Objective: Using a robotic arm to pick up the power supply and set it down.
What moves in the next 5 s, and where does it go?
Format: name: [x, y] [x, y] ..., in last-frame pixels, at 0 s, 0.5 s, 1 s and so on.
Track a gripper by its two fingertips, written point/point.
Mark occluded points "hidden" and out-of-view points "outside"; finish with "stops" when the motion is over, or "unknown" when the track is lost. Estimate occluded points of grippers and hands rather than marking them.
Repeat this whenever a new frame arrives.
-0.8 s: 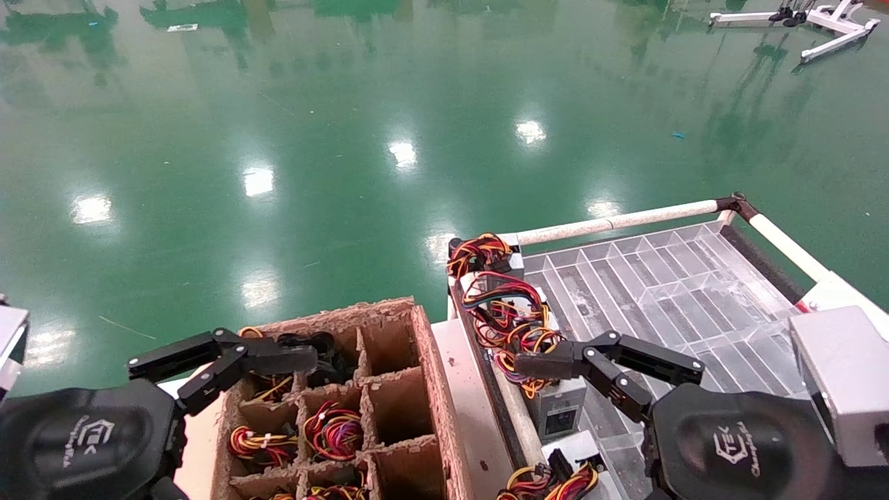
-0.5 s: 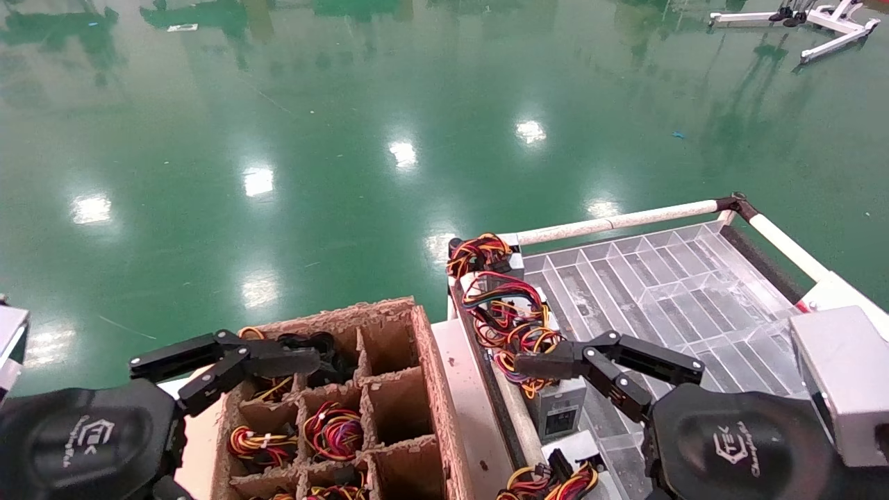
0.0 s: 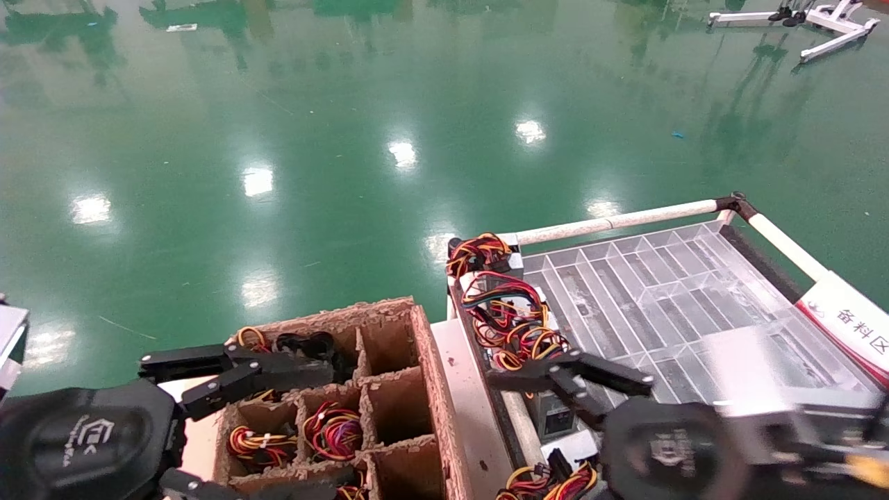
grey power supply with coloured cables: [338, 493] [338, 493] [338, 493] [338, 493] [338, 493] [336, 485] [343, 457] [411, 337] [502, 241] [559, 198] [562, 235]
robot's left gripper: [324, 491]/[325, 367] [338, 453]/[337, 392] [342, 428]/[342, 413] [342, 424]/[342, 417] [342, 424]/[342, 417] [342, 424]/[342, 417] [342, 424]/[342, 417] [342, 433]/[341, 409] [335, 464]/[335, 384] [320, 499]/[321, 363] outside/[315, 356]
robot's right gripper: outside/[491, 409] outside/[401, 467] outside outside/[338, 499] outside outside [336, 417]/[338, 412] [414, 239]/[415, 236] [524, 79]/[525, 77] [555, 119]/[557, 117] [551, 161]/[552, 159]

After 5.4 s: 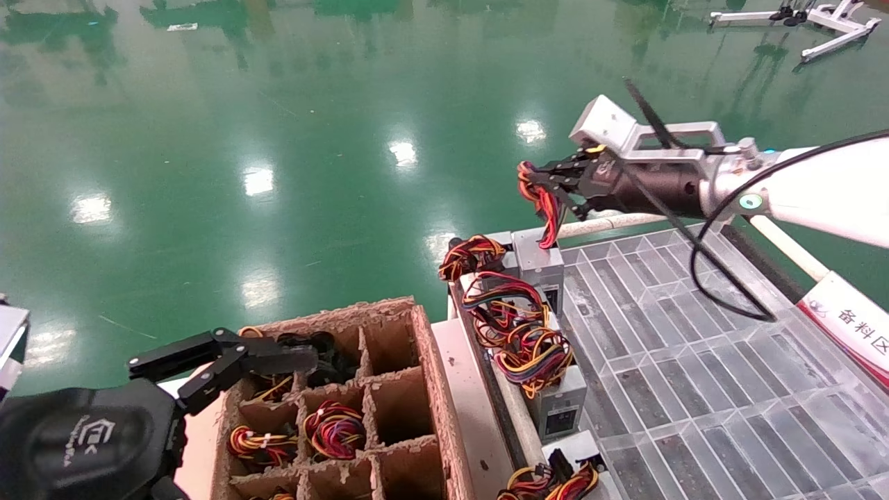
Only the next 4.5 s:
grey power supply with coloured cables: [539, 257] [550, 260] [548, 252] [546, 239] [545, 247] [542, 247] [548, 253] [557, 266] [554, 270] [549, 273]
robot's right gripper: [532, 183]/[533, 180] [528, 194]/[529, 191] [531, 185]/[532, 183] [537, 173]/[539, 170] [538, 187]/[540, 184] [532, 179]/[533, 176] [545, 183]/[546, 181] [567, 193]/[569, 191] [563, 195]/[570, 186] [549, 204]/[569, 180]

